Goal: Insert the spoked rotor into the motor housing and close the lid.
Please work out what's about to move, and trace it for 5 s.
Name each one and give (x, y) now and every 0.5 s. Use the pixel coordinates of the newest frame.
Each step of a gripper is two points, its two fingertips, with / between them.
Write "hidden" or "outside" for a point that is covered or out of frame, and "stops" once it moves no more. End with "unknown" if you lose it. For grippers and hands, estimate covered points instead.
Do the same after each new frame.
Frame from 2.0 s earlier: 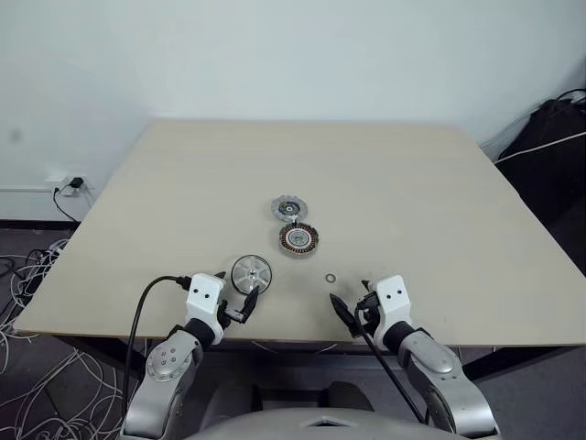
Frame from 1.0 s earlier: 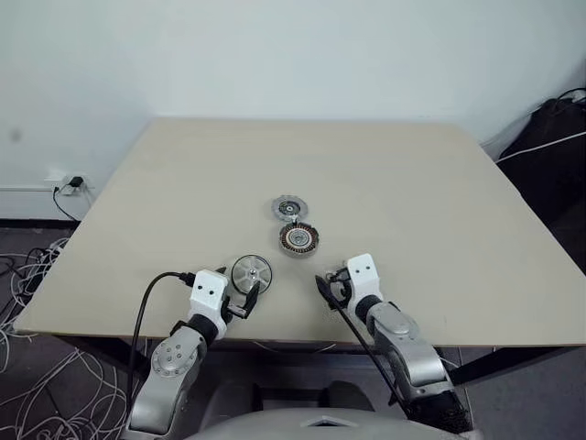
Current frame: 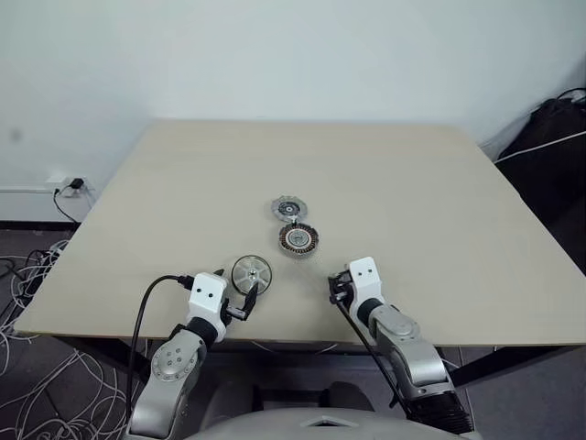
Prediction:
small metal ring: (331, 278) (302, 237) (292, 236) (289, 236) hidden hidden hidden hidden hidden hidden hidden
motor housing with copper windings: (299, 239) (298, 239) (295, 239) (292, 239) (291, 239) (291, 239) (291, 239) (292, 239) (294, 238) (299, 241) (307, 256)
round gray motor lid: (289, 208) (289, 208) (286, 208) (282, 208) (281, 208) (281, 208) (281, 208) (284, 207) (288, 206) (288, 209) (296, 221)
right gripper: (329, 279)/(334, 275) (300, 238)/(305, 234) (289, 237)/(294, 234) (286, 237)/(292, 233) (286, 234)/(291, 231) (287, 235)/(292, 231) (288, 239)/(293, 234) (285, 239)/(290, 234) (286, 239)/(292, 234) (292, 242)/(297, 238) (302, 257)/(307, 253)

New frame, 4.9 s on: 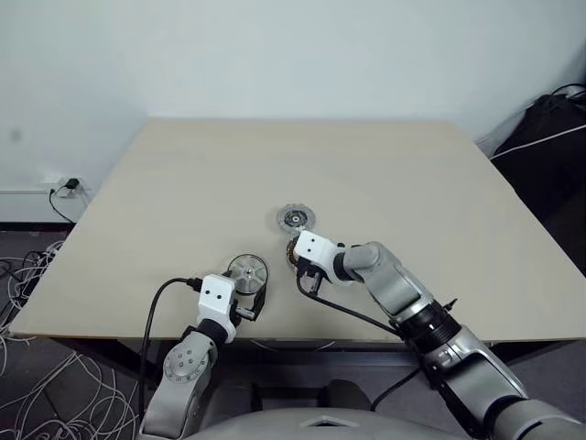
motor housing with copper windings: (307, 254) (306, 267) stops
round gray motor lid: (296, 219) (296, 230) stops
left gripper: (232, 269)/(266, 283) (233, 270)/(267, 283) (232, 272)/(266, 284) (233, 272)/(267, 284) (233, 273)/(267, 285) (233, 275)/(267, 287) (233, 274)/(267, 287) (233, 272)/(267, 287) (241, 275)/(275, 293) (240, 278)/(274, 295) (240, 281)/(274, 298)
right gripper: (302, 255)/(308, 250) (301, 268)/(307, 263) stops

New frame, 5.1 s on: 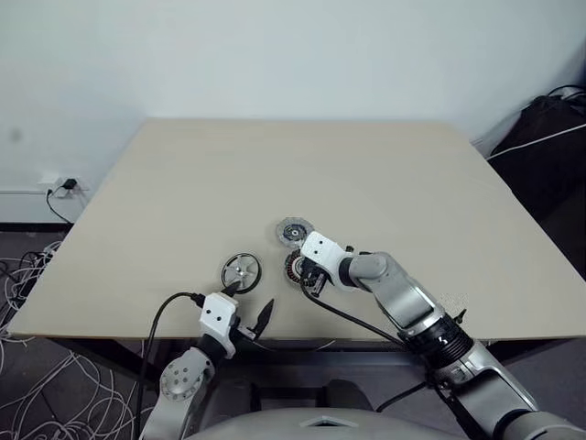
left gripper: (240, 281)/(274, 298) (241, 279)/(274, 297) (241, 278)/(275, 295) (243, 275)/(277, 293) stops

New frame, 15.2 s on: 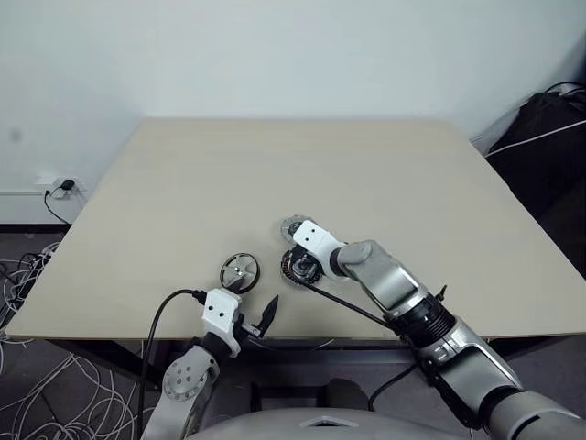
left gripper: (244, 278)/(278, 294) (244, 277)/(278, 294) (244, 277)/(278, 293) (244, 277)/(278, 293) (244, 277)/(278, 294) (244, 278)/(278, 295) (244, 277)/(278, 294) (244, 277)/(278, 293) (238, 273)/(273, 287) (230, 268)/(265, 279) (216, 265)/(253, 271)

